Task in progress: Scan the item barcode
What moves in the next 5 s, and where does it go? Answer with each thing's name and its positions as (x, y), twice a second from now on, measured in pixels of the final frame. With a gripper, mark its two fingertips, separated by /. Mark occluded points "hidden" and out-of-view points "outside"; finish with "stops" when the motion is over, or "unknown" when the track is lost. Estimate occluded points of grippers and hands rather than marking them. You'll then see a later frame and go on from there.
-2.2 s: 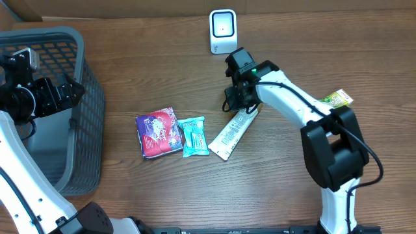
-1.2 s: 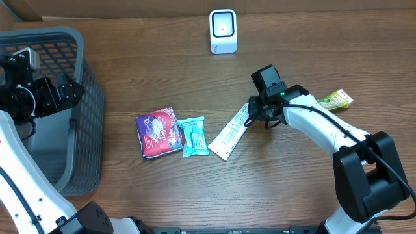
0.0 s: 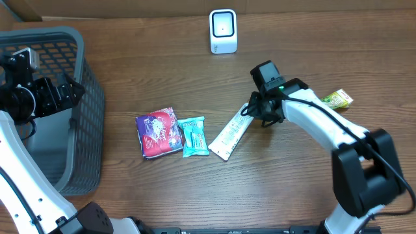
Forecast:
white tube with gold cap: (235, 131) (234, 128) (234, 127) (234, 127) (233, 127) (232, 126) (226, 114) (220, 102) hidden hidden hidden
robot's right gripper: (258, 113)/(258, 113) (251, 105)/(251, 105) (249, 115)/(259, 118) (234, 124)/(245, 128) (233, 130)/(237, 132) (234, 131)/(234, 132) (226, 111)/(227, 111) (220, 107)/(220, 107) (231, 82)/(231, 81) (248, 18)/(248, 18) (255, 7)/(255, 7)

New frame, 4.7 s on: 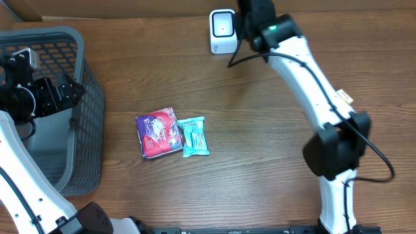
white tube with gold cap: hidden (242, 12) (237, 11) (239, 18) (240, 22) (241, 24) hidden (332, 60) (330, 84) (328, 89) (326, 90)
robot's right gripper: (252, 13)/(252, 13) (251, 12)/(252, 12) (242, 18)/(242, 18) (244, 25)/(244, 25) (248, 21)/(248, 21) (244, 36)/(245, 36) (336, 11)/(337, 11) (330, 64)/(330, 64) (329, 85)/(329, 85) (330, 90)/(335, 102) (325, 86)/(345, 106)

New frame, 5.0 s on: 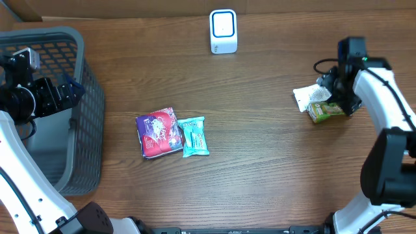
robot's right gripper: (325, 86)/(345, 106) (258, 78)/(282, 86) (213, 129)/(233, 132) (199, 143)/(216, 146) (199, 147)/(210, 150) (203, 148)/(205, 148) (203, 150)/(203, 150) (189, 146)/(203, 146) (195, 146)/(196, 146) (207, 142)/(207, 142) (185, 141)/(207, 134)

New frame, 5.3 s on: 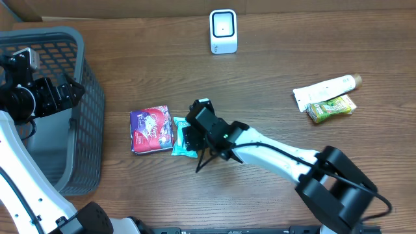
teal wipes packet: (187, 136) (187, 137) (189, 137) (189, 137) (202, 132) (224, 123) (229, 121) (229, 121) (231, 120) (241, 103) (241, 103)
robot's right gripper: (185, 136)/(206, 130) (186, 138)/(203, 134) (191, 139)/(203, 135) (186, 138)/(186, 138) (195, 138)/(195, 138) (229, 122)/(229, 122) (231, 123)/(232, 123) (208, 129)/(208, 129) (228, 135)/(228, 135) (255, 113)/(255, 113) (256, 95)/(269, 97)

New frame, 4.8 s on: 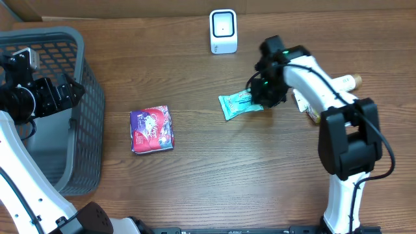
teal wipes packet: (241, 103) (241, 103) (235, 103) (236, 103) (237, 103) (237, 103) (237, 103) (236, 104) (235, 105) (231, 107) (237, 103)
robot's right gripper: (252, 103)/(259, 104) (250, 105)/(262, 106) (249, 103)/(250, 103) (252, 107)/(252, 107) (249, 99)/(257, 101) (232, 103)/(256, 92) (239, 106)/(253, 88) (242, 105)/(254, 90) (241, 106)/(249, 100) (239, 118)/(246, 112) (241, 120)/(241, 120)

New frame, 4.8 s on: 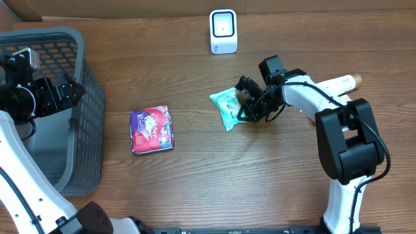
teal wipes packet: (229, 109) (246, 96) (263, 84) (262, 84) (260, 89) (249, 97) (240, 102) (240, 103) (240, 103) (240, 103) (241, 98)
robot's right gripper: (240, 119)/(241, 118) (246, 118)/(247, 118) (269, 102)/(269, 102) (271, 100)/(271, 100) (266, 107)/(266, 107) (231, 126)/(240, 118) (221, 105)/(239, 100) (253, 88)/(269, 90) (233, 108)/(243, 108) (235, 122)/(242, 121) (254, 112)/(260, 112)

